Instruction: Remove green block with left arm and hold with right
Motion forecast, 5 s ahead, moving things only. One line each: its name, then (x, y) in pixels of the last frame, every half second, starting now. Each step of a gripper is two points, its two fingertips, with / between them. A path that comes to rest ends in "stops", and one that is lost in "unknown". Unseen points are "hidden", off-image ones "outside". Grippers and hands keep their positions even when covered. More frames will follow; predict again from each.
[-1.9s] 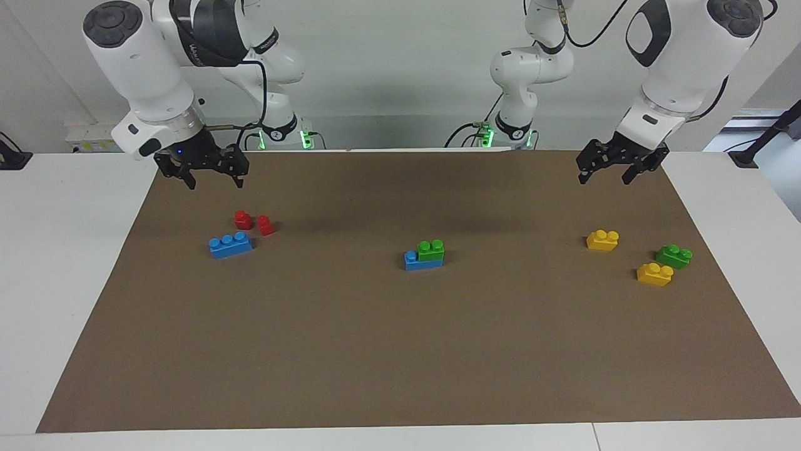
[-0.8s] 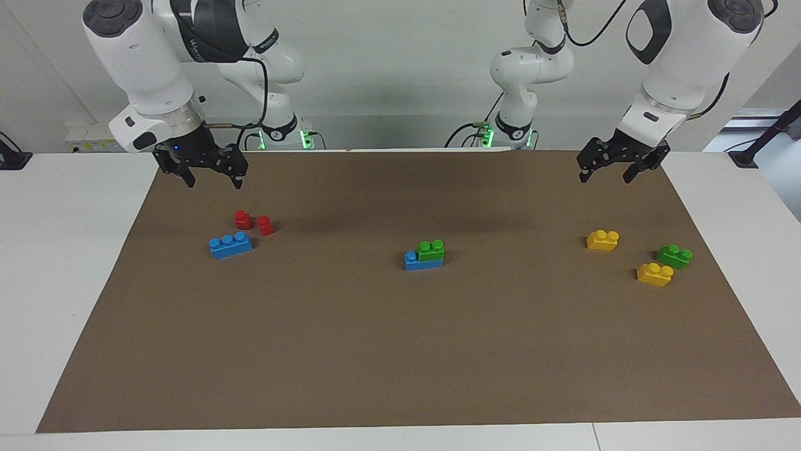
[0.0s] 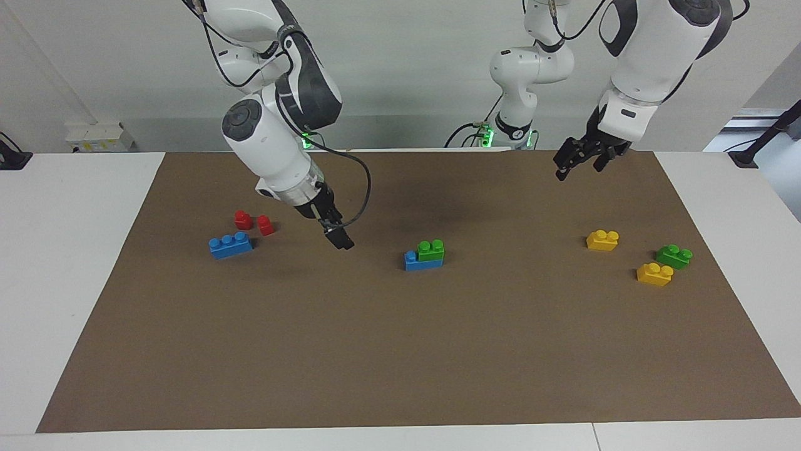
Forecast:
green block: (431, 251) (431, 251) (431, 251) (431, 251) (431, 251) (430, 252) (428, 252) (428, 252) (429, 251) (442, 246) (471, 251)
robot's left gripper: (567, 176)/(603, 169) (515, 197)/(529, 176) (495, 209)/(498, 184) (472, 231)/(465, 204) (459, 241)/(448, 214) (447, 250)/(434, 225) (443, 262)/(430, 236) (438, 260)/(432, 248) (436, 259)/(432, 250) (448, 250)/(443, 240) (492, 259)/(486, 249)
robot's right gripper: (336, 220)/(347, 245) (370, 231)/(374, 259) (386, 240)/(390, 266) (399, 245)/(404, 271) (409, 250)/(413, 275) (410, 261)/(411, 272) (409, 263)/(410, 273) (408, 263)/(410, 273) (408, 264)/(409, 274) (408, 265)/(409, 275) (394, 271)/(395, 282)

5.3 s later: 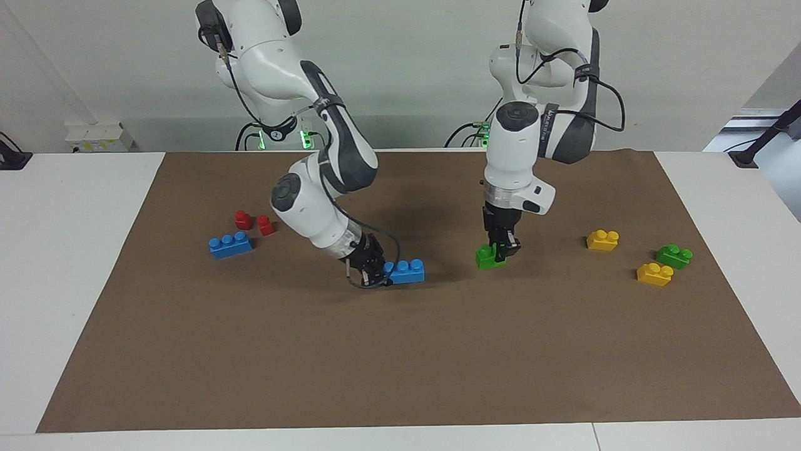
green block: (491, 257) (570, 268) (593, 285) (604, 291) (609, 294) stops
long blue block: (404, 272) (266, 278) (258, 278) stops
robot's left gripper: (530, 267)/(524, 257) (582, 275)/(577, 264) (603, 291)/(600, 280) (620, 300)/(618, 290) (618, 307)/(614, 286) (621, 293)/(624, 266) (608, 238)/(635, 222) (598, 194)/(634, 184) (593, 179)/(632, 175) stops
robot's right gripper: (351, 279)/(352, 292) (253, 281)/(252, 293) (248, 280)/(247, 291) (248, 273)/(247, 294) (232, 251)/(232, 281) (201, 211)/(232, 223) (190, 178)/(233, 176) (189, 179)/(232, 178) (186, 179)/(230, 178) stops

